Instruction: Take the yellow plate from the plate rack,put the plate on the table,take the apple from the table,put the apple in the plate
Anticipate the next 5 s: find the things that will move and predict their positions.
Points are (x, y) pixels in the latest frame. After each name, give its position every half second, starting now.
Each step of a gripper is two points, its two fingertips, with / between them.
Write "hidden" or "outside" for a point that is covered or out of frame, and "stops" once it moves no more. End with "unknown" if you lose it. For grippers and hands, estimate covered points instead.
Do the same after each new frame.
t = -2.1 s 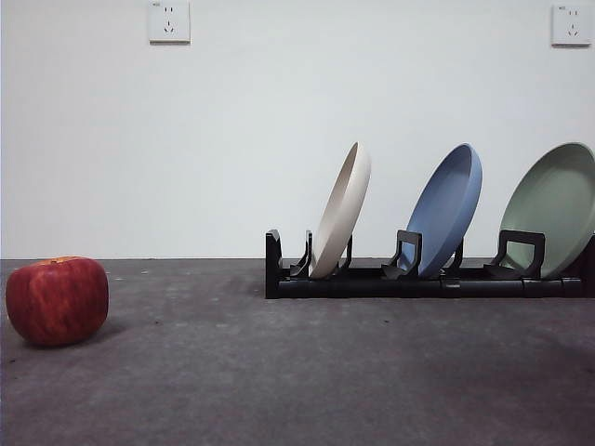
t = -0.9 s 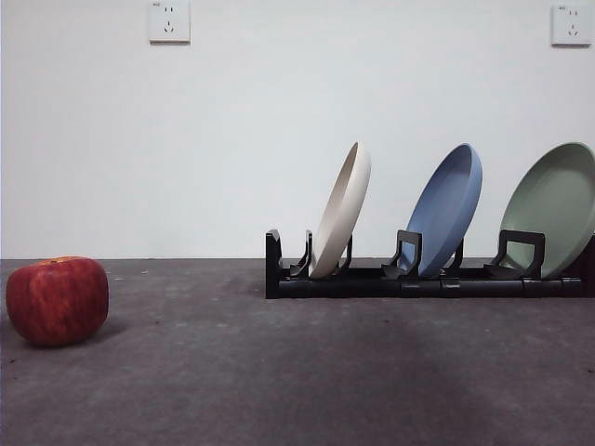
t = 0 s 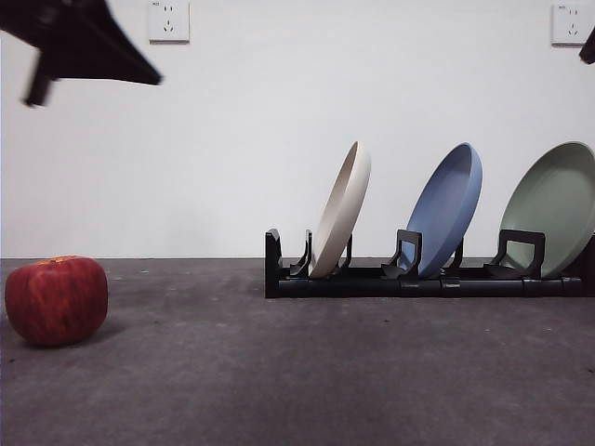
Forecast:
pale cream plate: (340, 210) (340, 210) (340, 210) (340, 210) (340, 209) (332, 201) (318, 125) (294, 22) (260, 93) (260, 244) (260, 331)
left gripper: (158, 84)/(163, 78) (285, 109)/(291, 103) (319, 161)/(367, 122) (331, 196)/(377, 165) (355, 186)/(366, 179) (342, 167)/(351, 161) (326, 70)/(335, 66) outside outside (275, 218)/(279, 233) (254, 352)/(255, 369)
right gripper: (580, 56)/(587, 63) (551, 68)/(558, 75) (517, 56)/(525, 64) (522, 61)/(532, 70) (523, 62)/(532, 70) (527, 64)/(536, 73) (528, 65)/(537, 73) (528, 65)/(537, 73) (526, 64)/(535, 72) (522, 60)/(531, 69) (522, 60)/(531, 69)

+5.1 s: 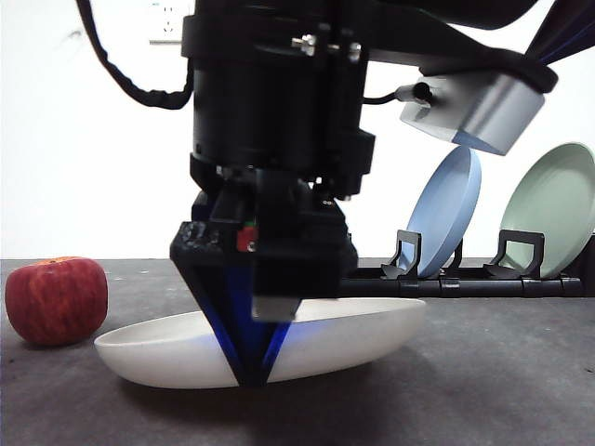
pale cream plate: (260, 342) (258, 366) stops
red apple: (57, 301) (57, 301) (57, 301) (57, 301) (57, 301) (57, 301) (57, 301) (73, 297) (166, 146) (284, 229) (253, 288)
left gripper: (251, 368)/(252, 386) (237, 370)/(242, 427) outside outside outside outside outside outside outside outside outside
right gripper: (522, 60)/(531, 69) (521, 62)/(531, 70) (505, 58)/(514, 65) (341, 66)/(348, 74) (127, 63)/(194, 110) (13, 224)/(130, 243) (0, 297)/(112, 307) (17, 319)/(113, 315) (112, 173)/(203, 168) (222, 260)/(325, 235) (190, 319)/(292, 297)

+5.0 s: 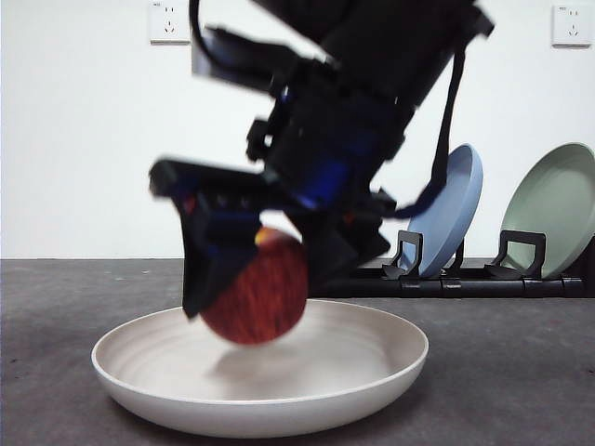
red apple: (253, 286) (254, 319) (253, 322) (249, 324) stops
right gripper: (190, 318)/(292, 295) (190, 355)/(296, 329) (184, 354)/(301, 330) (206, 241)/(325, 242) outside outside outside outside outside outside outside

